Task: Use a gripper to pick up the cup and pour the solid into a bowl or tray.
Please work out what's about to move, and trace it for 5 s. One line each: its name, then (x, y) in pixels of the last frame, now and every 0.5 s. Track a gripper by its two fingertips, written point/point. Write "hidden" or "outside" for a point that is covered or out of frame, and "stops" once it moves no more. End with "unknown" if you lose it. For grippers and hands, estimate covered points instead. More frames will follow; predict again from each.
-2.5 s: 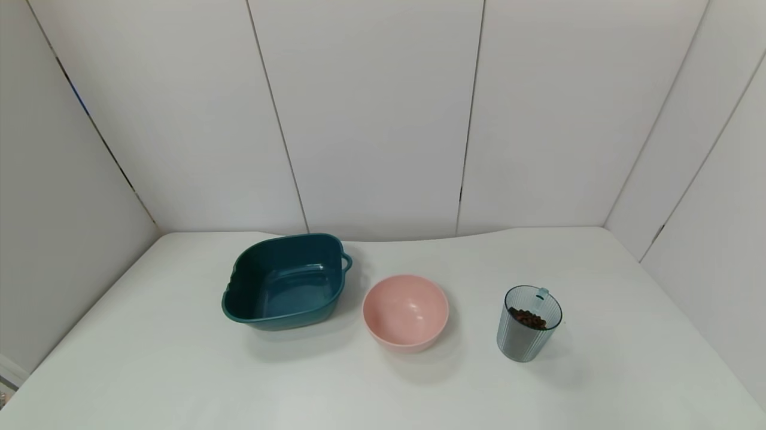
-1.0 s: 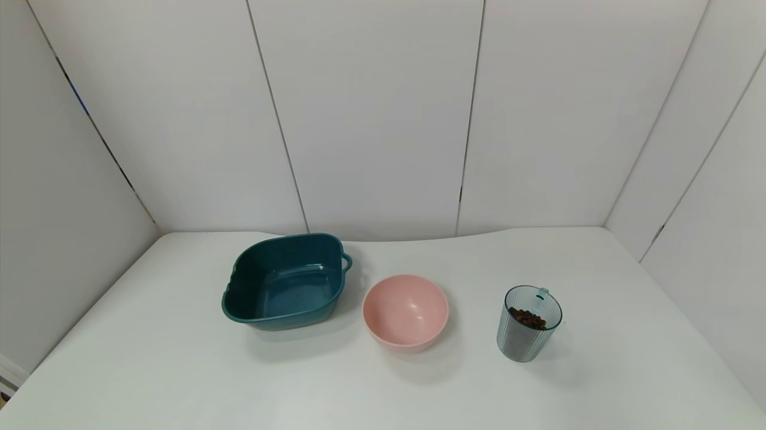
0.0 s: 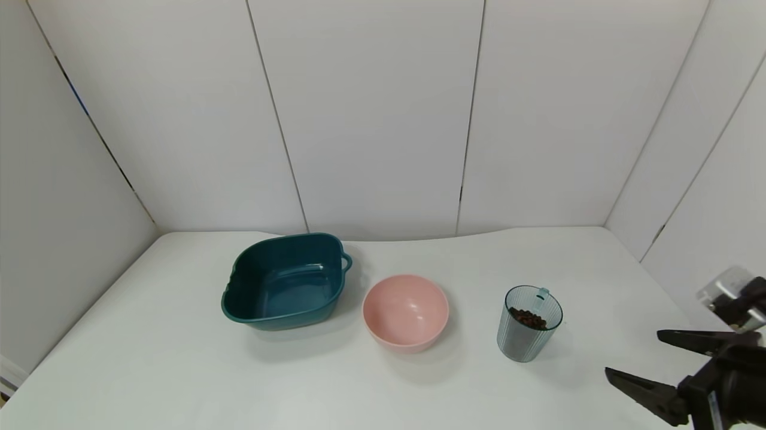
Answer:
robot's right gripper: (610, 376)/(659, 339) (556, 383)/(600, 350) (529, 370)/(573, 344) (515, 361)/(558, 338) (508, 346)/(552, 326) (504, 349)/(547, 331) (499, 343)/(542, 326) (497, 339)/(540, 322) (502, 338)/(535, 325) stops

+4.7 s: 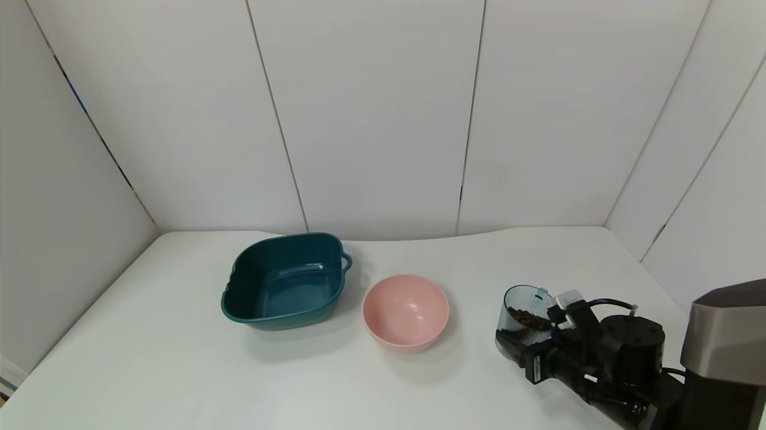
clear blue ribbed cup: (525, 322) (528, 310) (528, 284) (524, 257) (513, 268) (490, 277) (468, 284) (459, 284) (454, 281) (449, 278) (443, 274)
brown coffee beans: (523, 331) (525, 320) (525, 297) (523, 272) (516, 282) (497, 288) (476, 295) (465, 296) (456, 294) (447, 293) (428, 303)
robot's right gripper: (502, 339)/(535, 326) (503, 326)/(536, 313) (503, 302)/(537, 287) (498, 274)/(534, 253) (495, 311)/(525, 276) (479, 306)/(510, 268) (459, 309)/(487, 269) (464, 310)/(486, 268) (467, 310)/(483, 266) (473, 308)/(482, 263) (472, 308)/(477, 263)

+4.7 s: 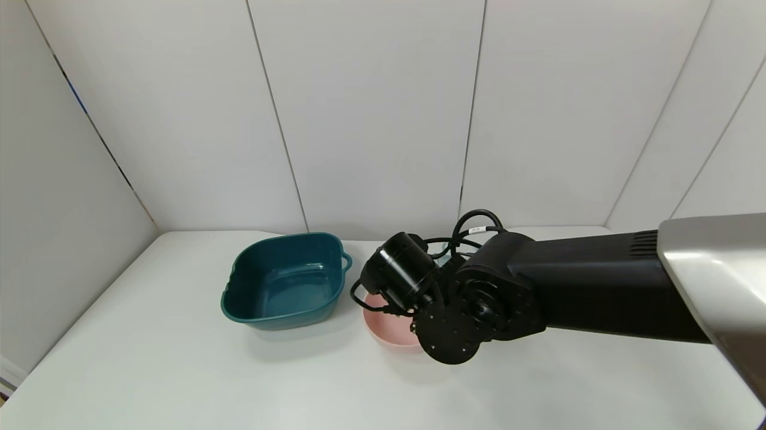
clear blue ribbed cup: (446, 276) (442, 273) (439, 271) (438, 272) (436, 272) (438, 272) (442, 271) (446, 270) (460, 275) (476, 284) (501, 271)
brown coffee beans: (442, 294) (422, 308) (409, 321) stops
robot's right gripper: (471, 306)/(479, 262) (474, 307)/(477, 262) (476, 307)/(476, 263) (475, 307)/(473, 263) (472, 306)/(470, 262) (469, 305)/(469, 261) (463, 308)/(467, 263) (464, 308)/(475, 264) (461, 311)/(483, 270) (462, 304)/(500, 273) (480, 272)/(521, 256)

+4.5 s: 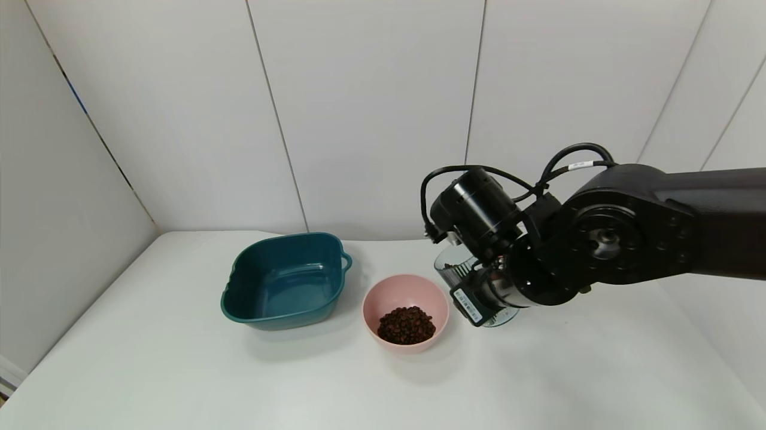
clear blue ribbed cup: (478, 284) (502, 270) (527, 256) (548, 244) (539, 250) (525, 263) (519, 274) (517, 278) stops
robot's right gripper: (463, 303)/(502, 274) (481, 271)/(523, 255) (518, 265)/(559, 254) (524, 259)/(562, 250) (515, 264)/(551, 256) (503, 275)/(537, 268) (499, 286)/(532, 279) (498, 289)/(530, 282) (494, 291)/(532, 283) (512, 299)/(555, 289) (545, 285)/(596, 273)

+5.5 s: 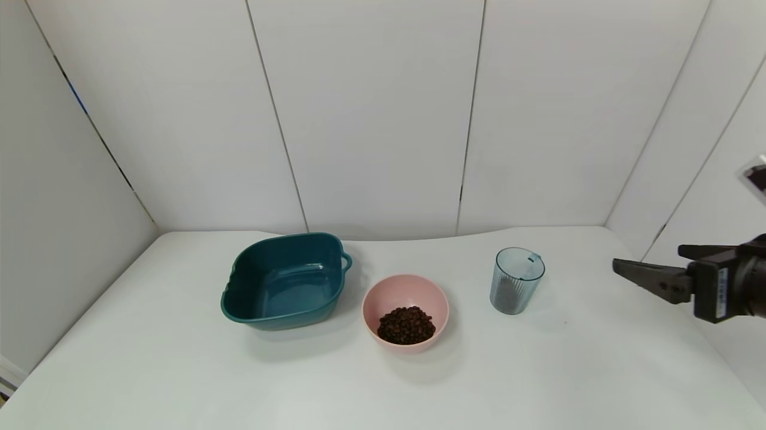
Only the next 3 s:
robot's right gripper: (614, 268)/(675, 254) (750, 294)/outside outside outside outside outside outside

